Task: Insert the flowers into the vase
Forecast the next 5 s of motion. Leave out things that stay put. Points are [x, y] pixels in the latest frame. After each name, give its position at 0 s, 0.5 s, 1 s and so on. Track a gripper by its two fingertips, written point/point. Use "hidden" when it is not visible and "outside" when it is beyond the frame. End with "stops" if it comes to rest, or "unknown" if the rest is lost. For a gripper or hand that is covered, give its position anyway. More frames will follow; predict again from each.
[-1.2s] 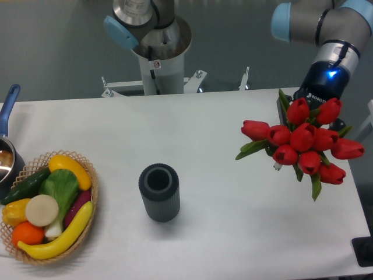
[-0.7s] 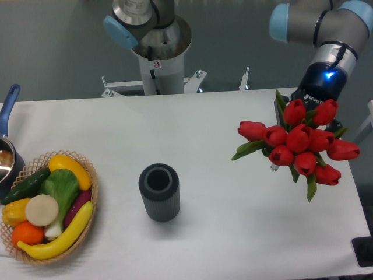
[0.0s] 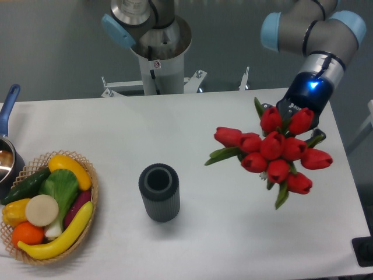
red tulip bouquet: [271, 151] [221, 136] [177, 116] [158, 110] [159, 119] [161, 129] [160, 141] [156, 151] [152, 159] [146, 168] [144, 176]
gripper: [273, 163]/[266, 160] [228, 161]/[223, 156] [184, 145]/[179, 140] [162, 140]/[158, 135] [162, 145]/[157, 139] [164, 152]/[160, 147] [167, 162]/[162, 156] [165, 170]/[160, 164] [161, 173]/[155, 167] [157, 180]/[151, 173] [159, 185]/[153, 177]

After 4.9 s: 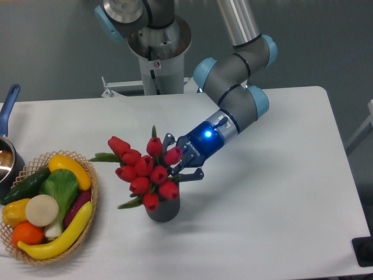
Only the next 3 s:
red tulip bouquet: [145, 173] [141, 185] [146, 182] stops
gripper: [158, 184]/[152, 176] [163, 186]/[153, 175] [177, 188]/[159, 168] [216, 176]/[187, 153] [296, 150]/[258, 137] [359, 115]/[312, 109] [358, 90]/[319, 80]

